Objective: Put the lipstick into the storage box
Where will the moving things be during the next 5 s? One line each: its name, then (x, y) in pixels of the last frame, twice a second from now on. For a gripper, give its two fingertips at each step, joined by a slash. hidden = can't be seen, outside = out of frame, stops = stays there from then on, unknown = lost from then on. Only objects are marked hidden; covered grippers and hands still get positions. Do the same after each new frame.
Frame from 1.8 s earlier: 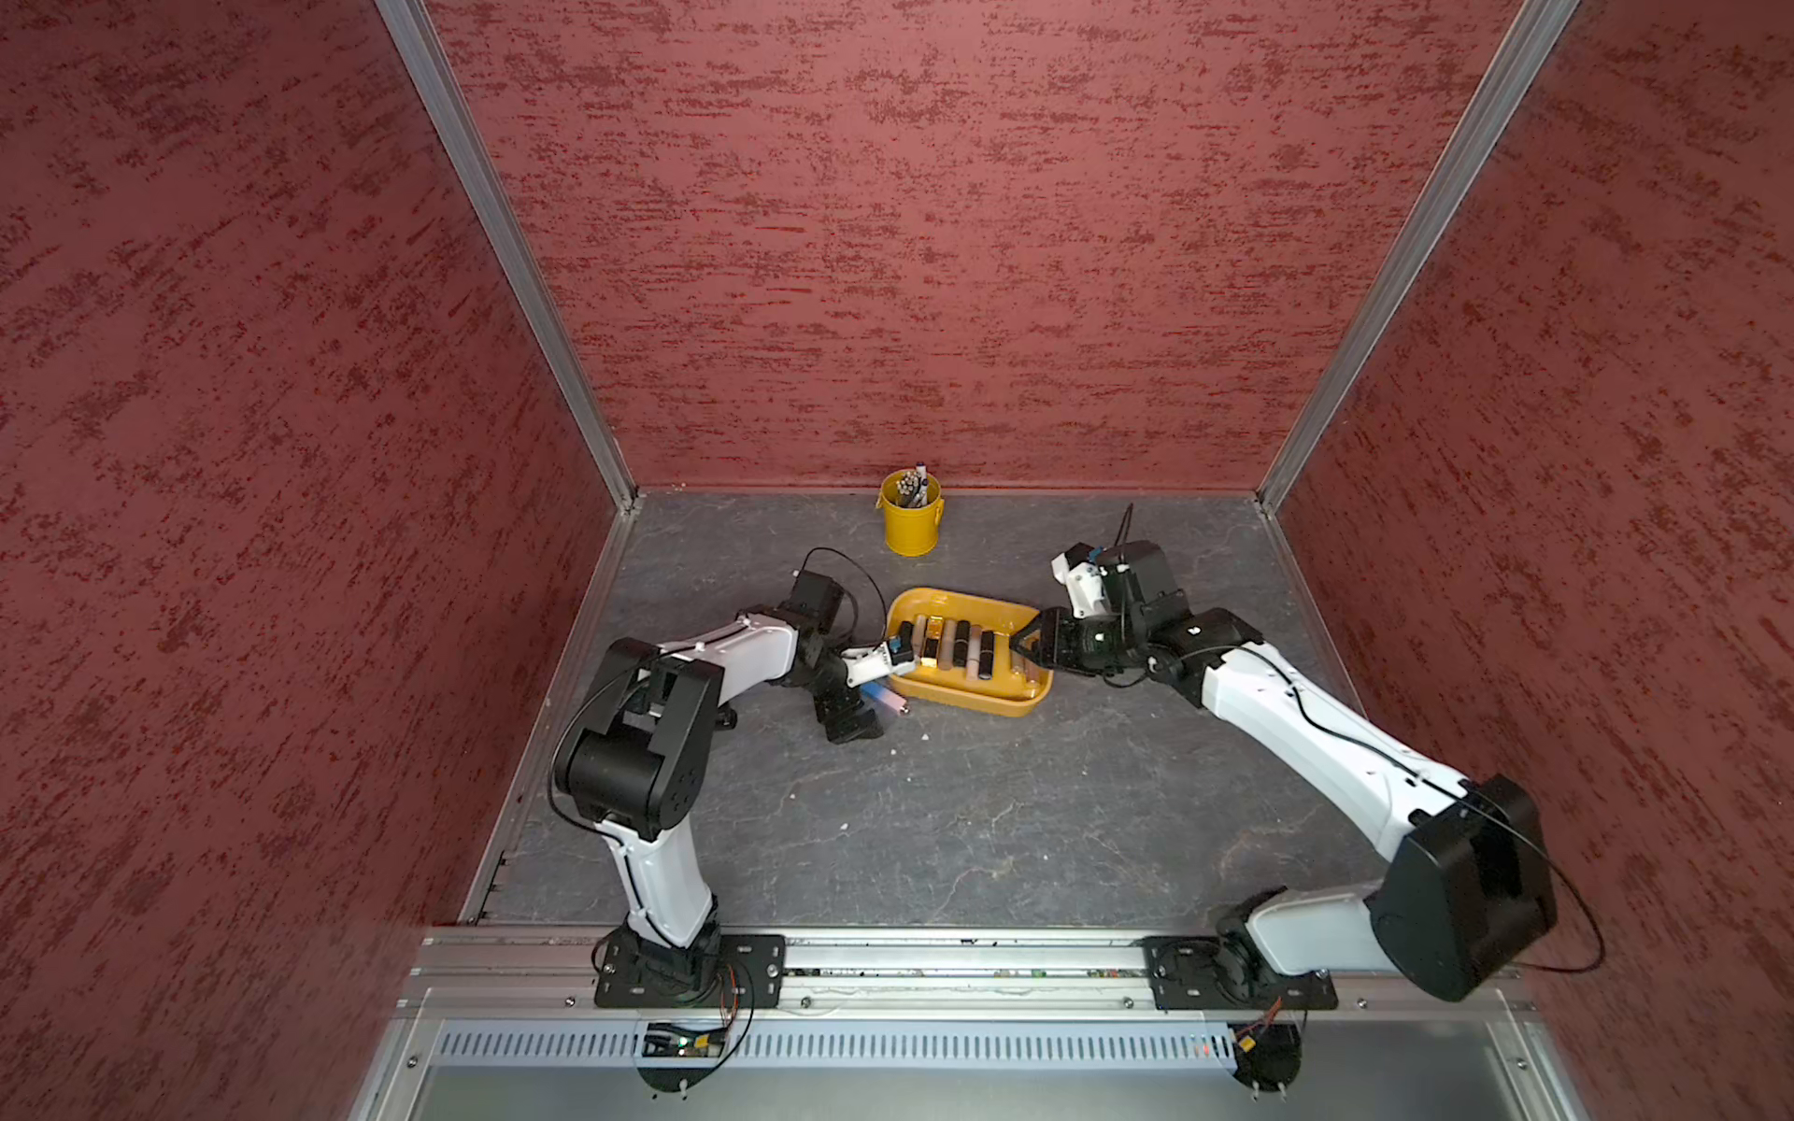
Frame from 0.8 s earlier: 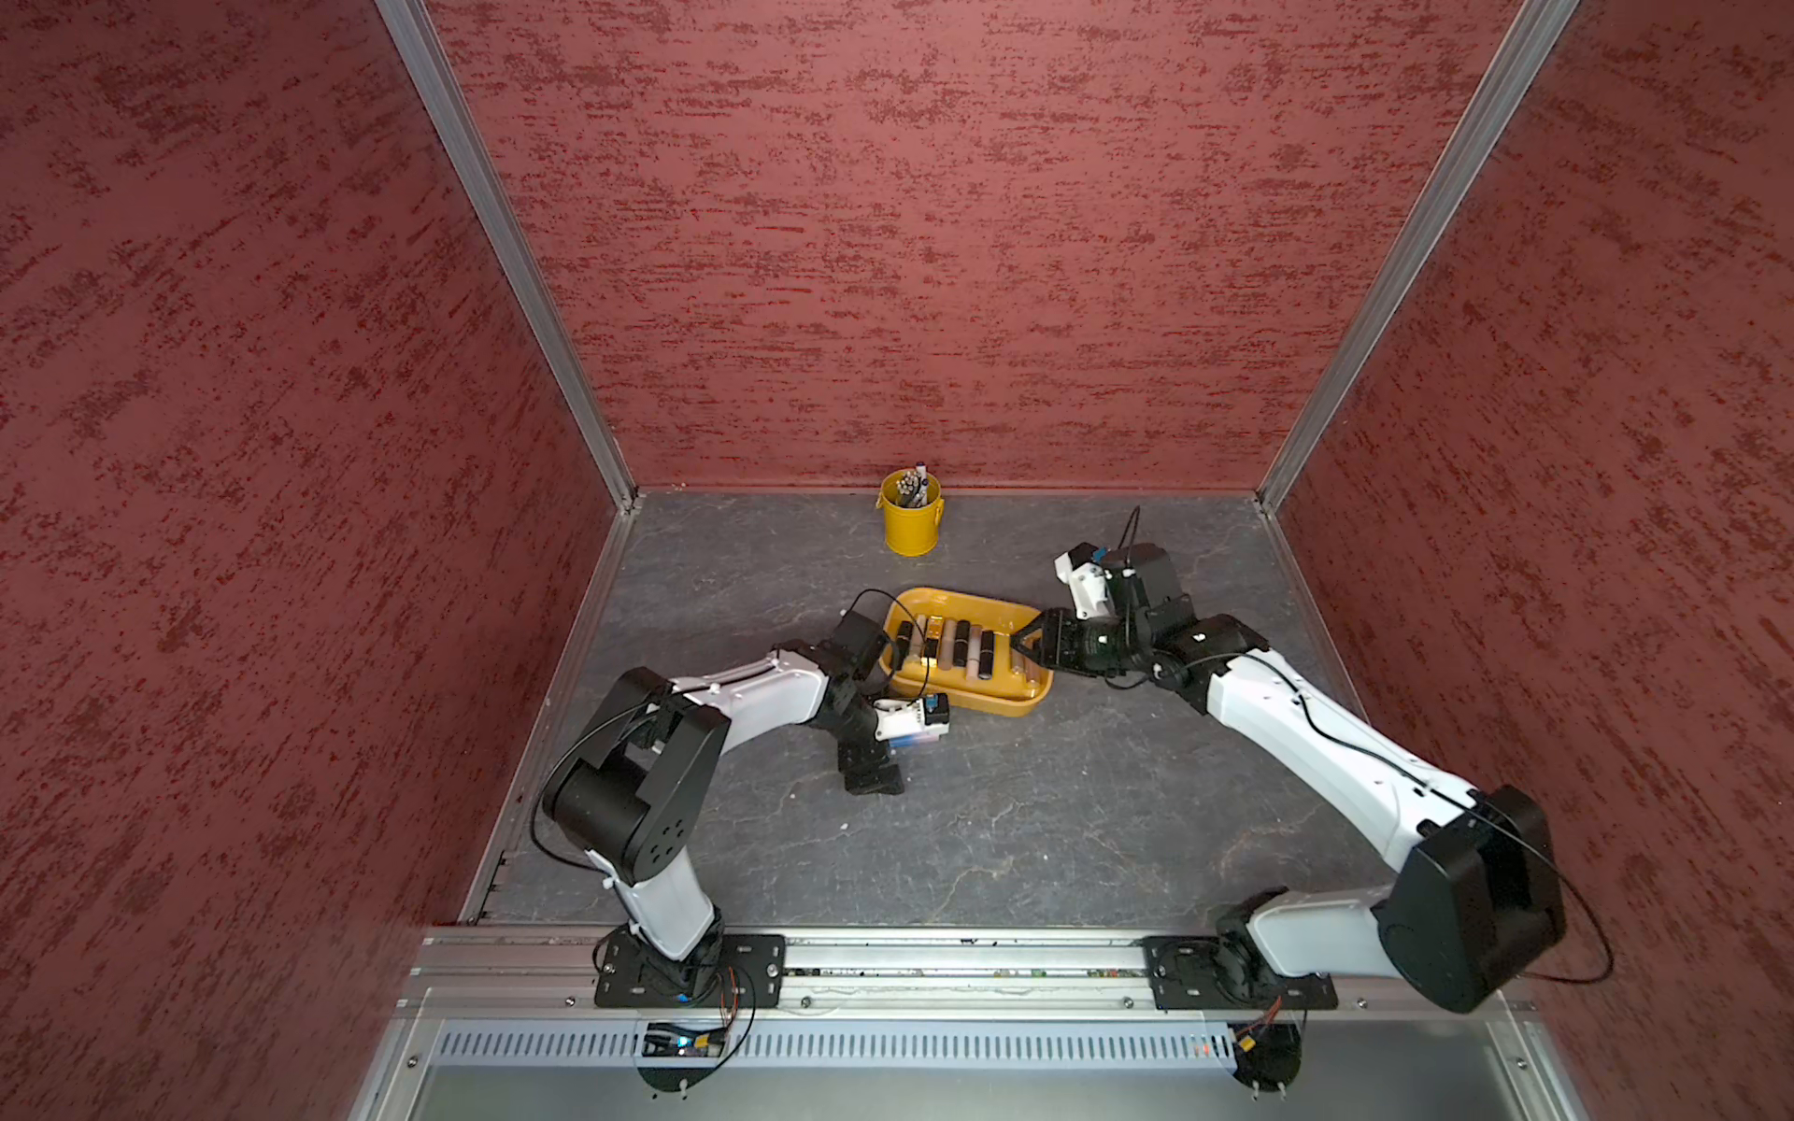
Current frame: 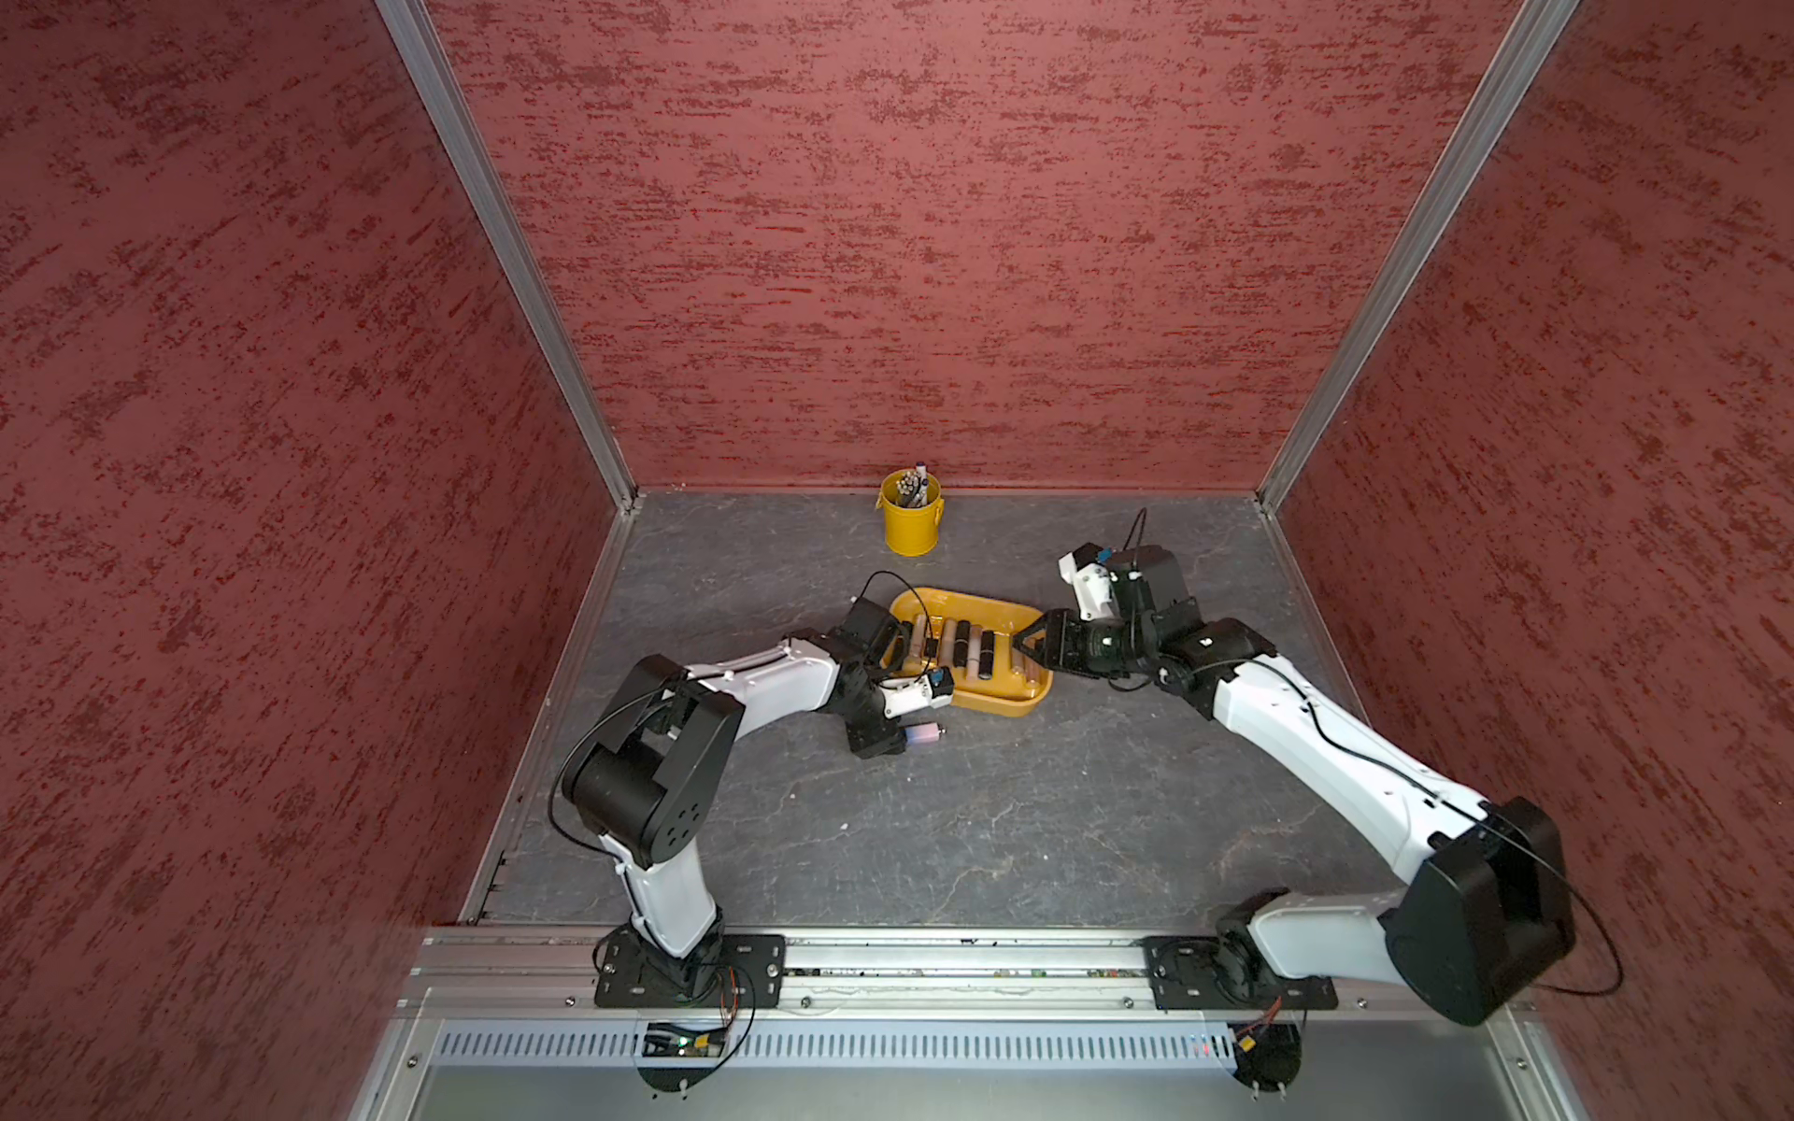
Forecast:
pink and blue lipstick: (917, 734) (917, 734) (933, 731) (939, 659) (945, 608) (947, 608) (938, 602) (929, 596) (918, 589) (949, 599) (1001, 627)
robot's left gripper: (893, 720)/(901, 752) (899, 738)/(902, 750) (913, 735)/(916, 747) (925, 677)/(931, 685) (938, 637)/(942, 643) (945, 636)/(948, 643) (938, 638)/(942, 645) (901, 633)/(927, 664) (839, 653)/(883, 659) (821, 689)/(874, 679) (846, 722)/(902, 719)
robot's right gripper: (1016, 641)/(1036, 647) (1019, 647)/(1040, 652) (1016, 644)/(1039, 650) (1011, 628)/(1028, 634) (991, 605)/(992, 605) (939, 614)/(937, 612) (934, 606)/(932, 604) (931, 595)/(930, 593) (903, 573)/(904, 573) (934, 578)/(943, 578) (1006, 615)/(1018, 617)

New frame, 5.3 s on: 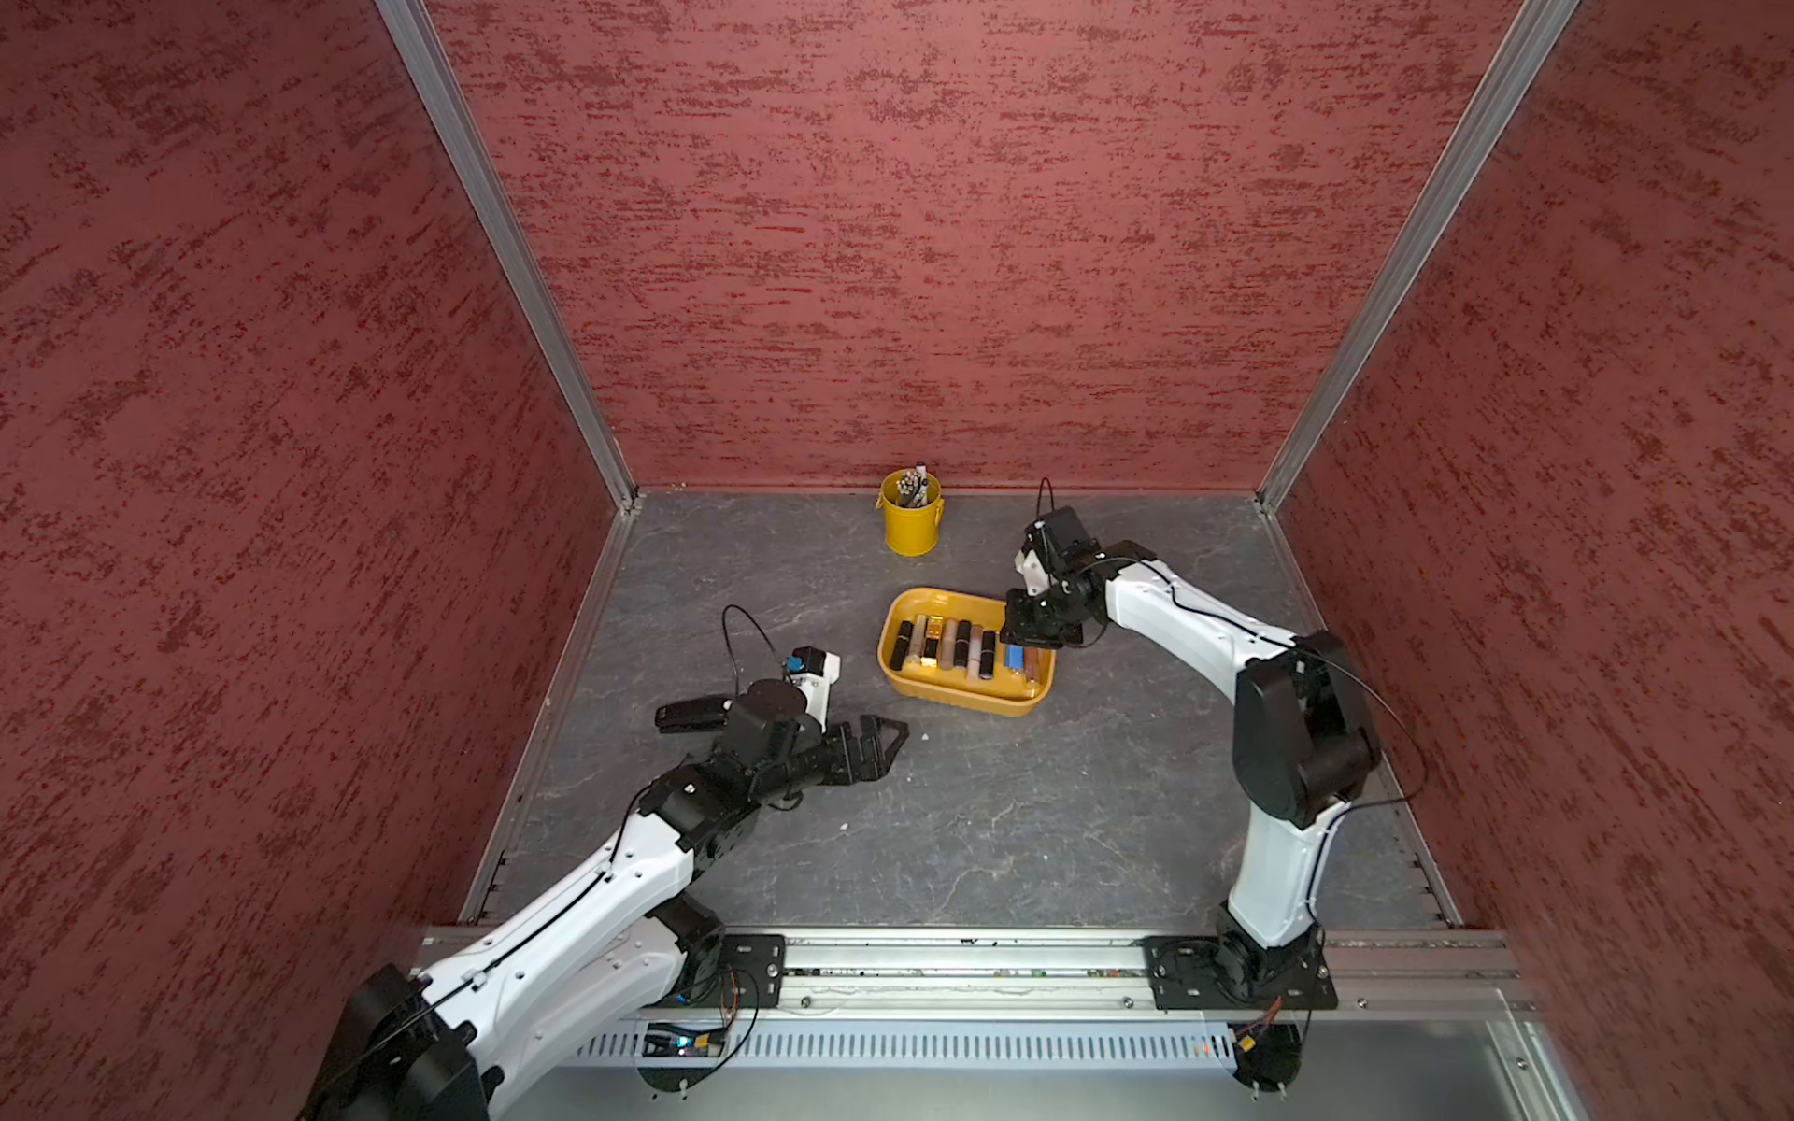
robot's left gripper: (851, 734)/(906, 731) (847, 734)/(902, 727) (844, 734)/(899, 726) (841, 734)/(897, 726) (829, 729)/(885, 720) (781, 713)/(845, 705) (719, 697)/(791, 685) (695, 687)/(766, 671) (664, 673)/(734, 651) (664, 667)/(729, 646) (703, 636)/(767, 631)
robot's right gripper: (1006, 636)/(1018, 638) (999, 625)/(1010, 626) (1000, 624)/(1013, 625) (999, 640)/(1019, 642) (998, 620)/(1024, 624) (1050, 613)/(1094, 604) (1126, 620)/(1179, 617) (1144, 620)/(1195, 621) (1139, 640)/(1189, 640) (1127, 632)/(1190, 628) (1127, 632)/(1190, 628)

